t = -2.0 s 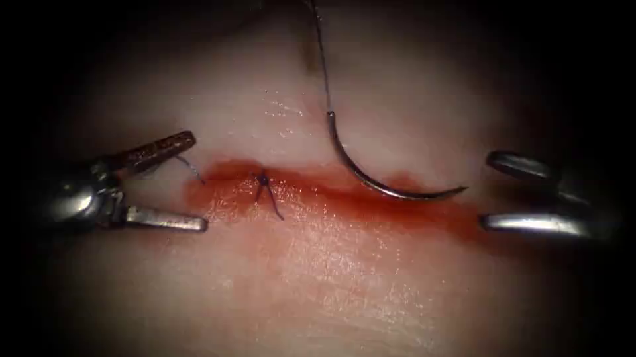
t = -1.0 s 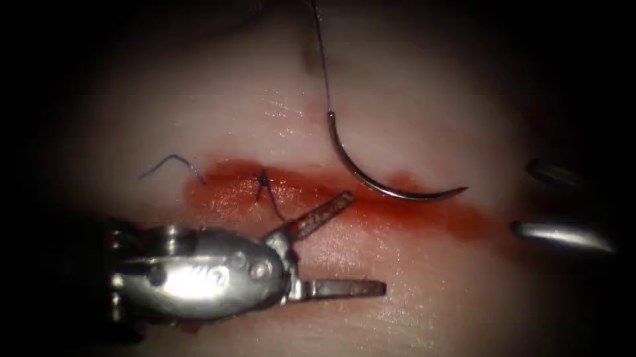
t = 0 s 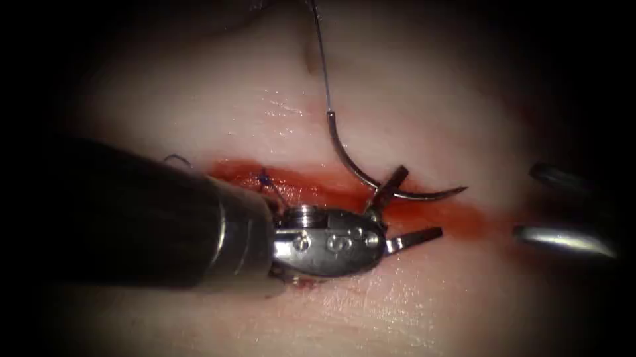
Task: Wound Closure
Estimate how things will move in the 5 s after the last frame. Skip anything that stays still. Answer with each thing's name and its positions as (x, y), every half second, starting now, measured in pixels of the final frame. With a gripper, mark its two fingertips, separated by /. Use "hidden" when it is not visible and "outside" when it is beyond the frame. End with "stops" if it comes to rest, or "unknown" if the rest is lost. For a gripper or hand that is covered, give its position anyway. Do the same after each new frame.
curved suture needle: (383, 175) (389, 172) (388, 190) (373, 198) (307, 215) (305, 230) (321, 240) (333, 225) (355, 193) (366, 166) (329, 162)
blue suture thread: (322, 55) (345, 50) (290, 69) (309, 61) (271, 58) (274, 60) (292, 63) (302, 62) (332, 48) (358, 34) (339, 33)
left gripper: (403, 170)/(441, 232) (420, 168)/(453, 228) (436, 190)/(446, 207) (430, 216)/(434, 239) (366, 249)/(363, 273) (364, 267)/(359, 292) (382, 279)/(377, 303) (383, 273)/(372, 322) (353, 209)/(358, 306) (328, 148)/(350, 285) (348, 155)/(372, 280)
right gripper: (532, 171)/(514, 233) (526, 174)/(508, 236) (525, 176)/(507, 238) (519, 174)/(505, 239) (377, 85)/(376, 146) (270, 103)/(267, 159) (256, 119)/(255, 174) (261, 130)/(260, 159) (294, 103)/(290, 123) (321, 75)/(313, 91) (295, 75)/(287, 86)

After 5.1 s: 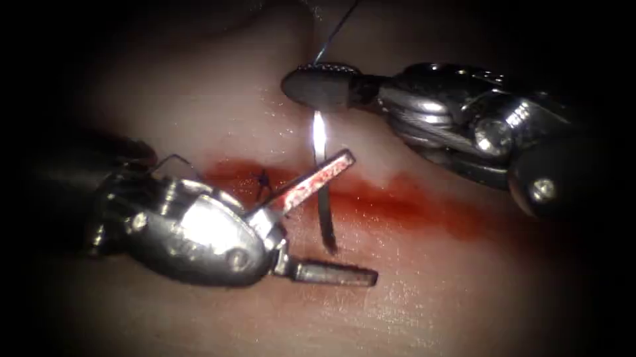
curved suture needle: (322, 161) (315, 170) (309, 177) (306, 185) (307, 193) (309, 199) (313, 203) (334, 187) (367, 159) (373, 135) (366, 121)
blue suture thread: (335, 33) (322, 37) (314, 40) (321, 43) (336, 46) (345, 47) (350, 50) (380, 48) (427, 42) (451, 47) (460, 67)
left gripper: (352, 157)/(377, 279) (367, 192)/(379, 257) (362, 216)/(367, 251) (355, 228)/(358, 261) (356, 244)/(356, 274) (359, 251)/(357, 280) (363, 255)/(362, 282) (356, 242)/(358, 301) (342, 216)/(348, 330) (348, 224)/(350, 333) (344, 232)/(345, 320)
right gripper: (290, 75)/(282, 85) (280, 83)/(273, 93) (287, 75)/(263, 104) (295, 84)/(265, 127) (298, 108)/(279, 152) (285, 133)/(275, 180) (270, 144)/(264, 174) (291, 119)/(285, 139) (332, 76)/(325, 100) (349, 45)/(342, 69) (344, 36)/(336, 62)

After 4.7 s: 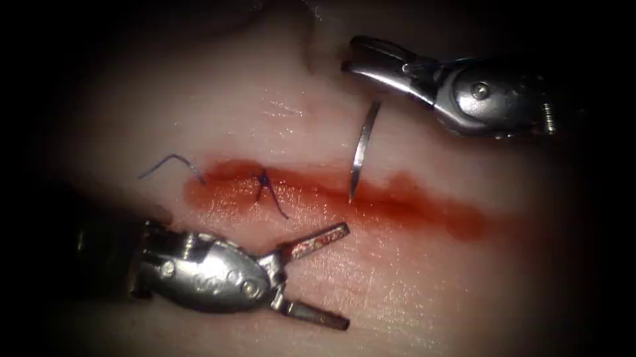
curved suture needle: (372, 131) (362, 114) (349, 119) (340, 120) (333, 134) (328, 151) (324, 161) (322, 170) (326, 169) (336, 152) (334, 151)
blue suture thread: (457, 57) (462, 73) (459, 83) (452, 96) (447, 109) (449, 112) (445, 115) (442, 118) (443, 117) (445, 87) (434, 63)
left gripper: (348, 228)/(349, 324) (342, 235)/(342, 316) (338, 237)/(337, 318) (334, 238)/(333, 318) (331, 239)/(330, 319) (324, 237)/(323, 317) (324, 240)/(322, 318) (324, 242)/(322, 318) (325, 242)/(322, 318) (330, 243)/(328, 319) (330, 245)/(327, 319)
right gripper: (351, 42)/(343, 66) (339, 33)/(331, 60) (325, 39)/(316, 66) (314, 45)/(305, 72) (306, 58)/(298, 84) (301, 75)/(294, 101) (291, 87)/(283, 113) (283, 97)/(275, 123) (288, 96)/(280, 122) (302, 70)/(294, 95) (303, 67)/(295, 90)

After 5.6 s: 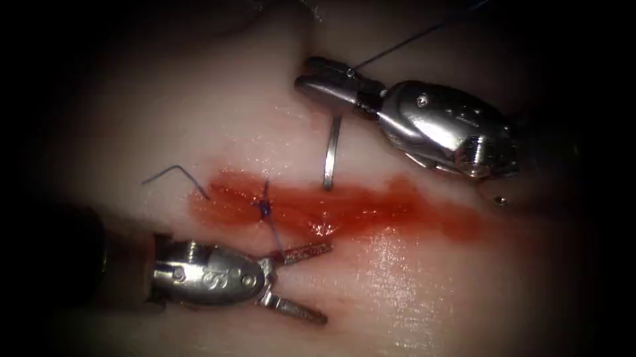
curved suture needle: (333, 151) (326, 214) (324, 226) (327, 191) (328, 191) (321, 188) (325, 270) (323, 268) (325, 151) (350, 200) (355, 212)
blue suture thread: (421, 36) (386, 75) (409, 97) (378, 52) (373, 53) (373, 56) (366, 80) (361, 84) (378, 94) (370, 97) (361, 92)
left gripper: (330, 247)/(326, 320) (327, 247)/(324, 320) (316, 242)/(313, 314) (324, 217)/(320, 296) (340, 213)/(342, 288) (353, 223)/(354, 247) (353, 307)/(353, 316) (361, 317)/(360, 349) (374, 203)/(376, 240) (389, 257)/(387, 288) (391, 267)/(389, 295)
right gripper: (304, 64)/(295, 83) (277, 138)/(271, 158) (299, 143)/(284, 198) (396, 111)/(391, 165) (384, 129)/(377, 180) (380, 133)/(373, 182) (380, 142)/(373, 194) (396, 171)/(391, 229) (384, 250)/(387, 292) (399, 188)/(402, 221) (370, 188)/(373, 230)

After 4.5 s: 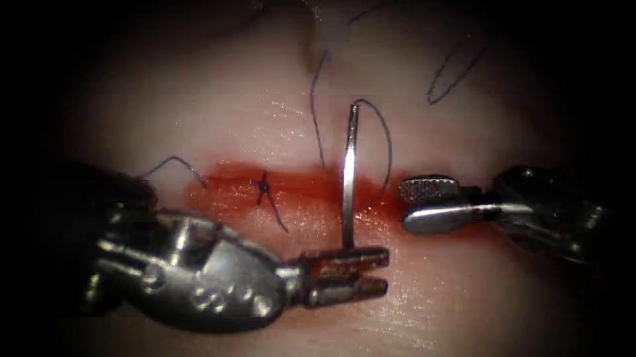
curved suture needle: (350, 200) (355, 212) (355, 220) (362, 222) (369, 206) (369, 196) (368, 198) (359, 187) (352, 153) (342, 151) (337, 150)
blue suture thread: (370, 97) (361, 92) (358, 89) (358, 88) (358, 87) (358, 87) (360, 87) (360, 85) (362, 88) (373, 93) (372, 93)
left gripper: (389, 257)/(387, 288) (391, 267)/(389, 295) (390, 274)/(387, 301) (372, 259)/(369, 327) (322, 258)/(321, 304) (309, 237)/(308, 248) (319, 203)/(319, 213) (322, 197)/(321, 205) (312, 204)/(309, 213) (308, 221)/(307, 231) (305, 238)/(303, 248)
right gripper: (399, 188)/(402, 221) (370, 188)/(373, 230) (341, 185)/(344, 213) (343, 169)/(344, 187) (359, 144)/(357, 161) (364, 132)/(361, 150) (363, 132)/(361, 150) (356, 122)/(353, 140) (355, 88)/(349, 105) (332, 84)/(325, 101) (322, 79)/(314, 96)

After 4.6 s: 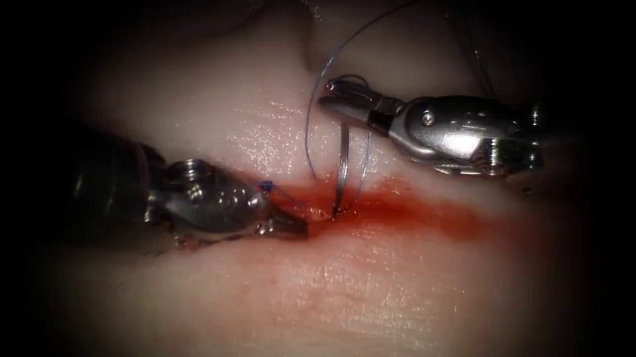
curved suture needle: (340, 153) (337, 149) (333, 145) (329, 143) (318, 150) (311, 159) (312, 175) (309, 186) (310, 187) stops
left gripper: (308, 225)/(307, 235) (304, 241)/(302, 251) (300, 256)/(298, 267) (296, 269)/(294, 280) (294, 271)/(292, 282) (292, 273)/(291, 283) (292, 273)/(291, 284) (294, 275)/(293, 286) (300, 280)/(299, 291) (306, 284)/(305, 295) (307, 286)/(306, 297)
right gripper: (326, 85)/(319, 102) (321, 78)/(313, 95) (316, 70)/(308, 87) (310, 66)/(301, 83) (299, 74)/(289, 92) (289, 83)/(279, 102) (291, 102)/(280, 121) (290, 113)/(279, 131) (292, 113)/(281, 130) (294, 113)/(283, 129) (295, 119)/(284, 134)

